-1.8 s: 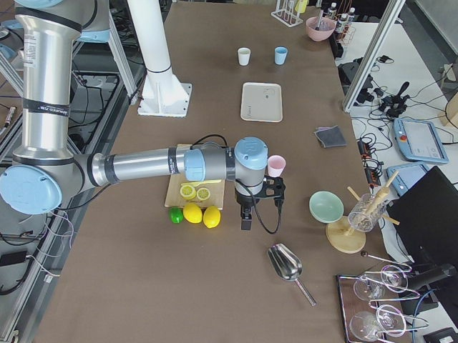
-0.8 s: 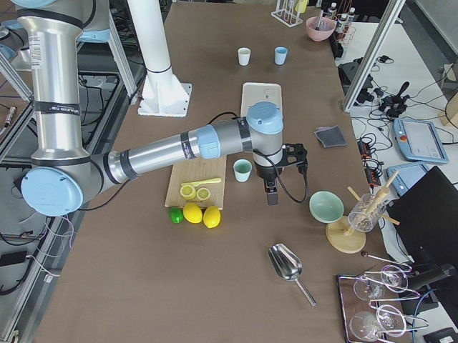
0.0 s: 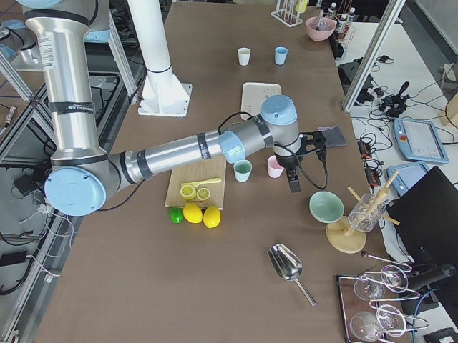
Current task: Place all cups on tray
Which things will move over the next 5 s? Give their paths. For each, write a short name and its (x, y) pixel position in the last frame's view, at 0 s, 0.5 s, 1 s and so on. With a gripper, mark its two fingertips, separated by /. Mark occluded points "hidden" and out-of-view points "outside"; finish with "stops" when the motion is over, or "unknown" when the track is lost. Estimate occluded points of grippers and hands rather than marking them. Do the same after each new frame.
blue cup: (281, 56) (281, 56) (281, 56) (281, 56) (281, 56) (282, 55) (282, 59) (276, 71) (271, 81) stops
robot's left gripper: outside (288, 11)/(287, 16) (291, 32)/(290, 38) (287, 39)/(285, 45) (283, 44)/(282, 49) (282, 49)/(281, 51) (285, 49)/(285, 49) (278, 63)/(278, 63) (272, 75)/(272, 75) (273, 76)/(273, 76) (275, 70)/(275, 73)
robot's right gripper: (293, 167)/(296, 190) (296, 147)/(298, 166) (295, 145)/(296, 163) (294, 145)/(296, 164) (294, 146)/(296, 165) (294, 147)/(295, 165) (294, 147)/(295, 165) (292, 149)/(293, 167) (291, 151)/(291, 170) (288, 154)/(288, 172) (282, 155)/(282, 174)

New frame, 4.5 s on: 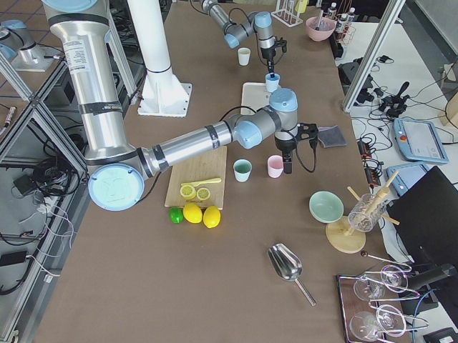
green cup: (243, 170) (243, 170) (243, 170) (243, 170) (243, 170) (244, 168) (251, 152) (253, 135) (255, 119) (256, 104) (257, 104)
robot's left gripper: (273, 76)/(273, 76) (275, 71)/(274, 75) (284, 39)/(282, 47) (286, 31)/(283, 39) (286, 32)/(283, 39) stops
robot's right gripper: (288, 153)/(288, 172) (283, 155)/(283, 174) (260, 156)/(258, 174) (245, 161)/(244, 178) (244, 171)/(244, 187) (244, 174)/(244, 180) (252, 155)/(252, 156) (256, 118)/(256, 119) (257, 103)/(256, 103) (257, 100)/(256, 103) (267, 94)/(264, 105)

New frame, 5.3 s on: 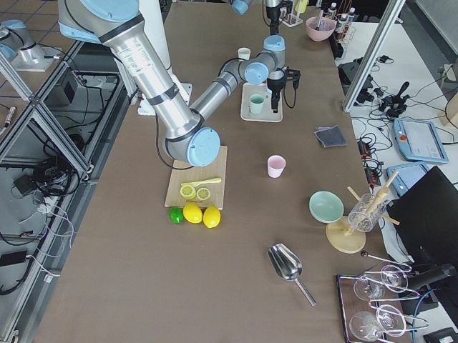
cream cup: (244, 56) (244, 56) (244, 56) (245, 58) (248, 62) (251, 66) (252, 75) (253, 85) stops
robot's left gripper: (276, 32)/(274, 40) (258, 35)/(255, 42) (248, 44)/(245, 50) (248, 49)/(247, 53) (248, 53)/(248, 53) (253, 60)/(253, 60) (254, 77)/(254, 77) (255, 79)/(255, 80) (260, 65)/(260, 71) (272, 30)/(270, 37) (274, 20)/(271, 27)
robot's right gripper: (277, 99)/(275, 112) (280, 120)/(282, 135) (279, 123)/(282, 139) (279, 124)/(281, 140) (279, 124)/(281, 140) (278, 125)/(281, 141) (278, 127)/(280, 143) (278, 127)/(280, 143) (278, 129)/(280, 145) (278, 141)/(279, 157) (279, 157)/(282, 173)

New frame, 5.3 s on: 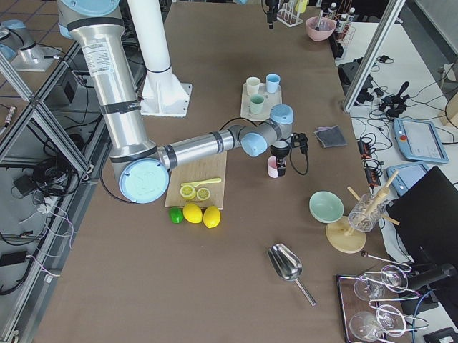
pink cup: (276, 166) (277, 153) (277, 141) (274, 121) (271, 108) stops
robot's left gripper: (274, 20)/(271, 28) (274, 21)/(271, 28) (274, 21)/(271, 28) (274, 22)/(271, 29) (273, 24)/(270, 31) (273, 25)/(270, 32) (272, 25)/(269, 32) (274, 18)/(271, 25) outside outside outside
robot's right gripper: (278, 160)/(280, 175) (275, 166)/(275, 169) (277, 152)/(277, 153) (273, 123)/(273, 124) (268, 106)/(268, 107) (270, 105)/(269, 109) (280, 98)/(278, 110) (293, 116)/(295, 131) (272, 169)/(279, 189) (236, 219)/(238, 245) (227, 233)/(228, 260)

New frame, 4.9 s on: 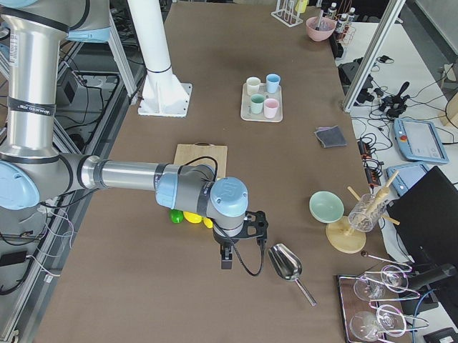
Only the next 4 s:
robot's right gripper: (226, 233)/(226, 261) (235, 222)/(238, 248) (238, 218)/(243, 243) (240, 217)/(245, 241) (241, 216)/(247, 240) (245, 212)/(251, 236) stops

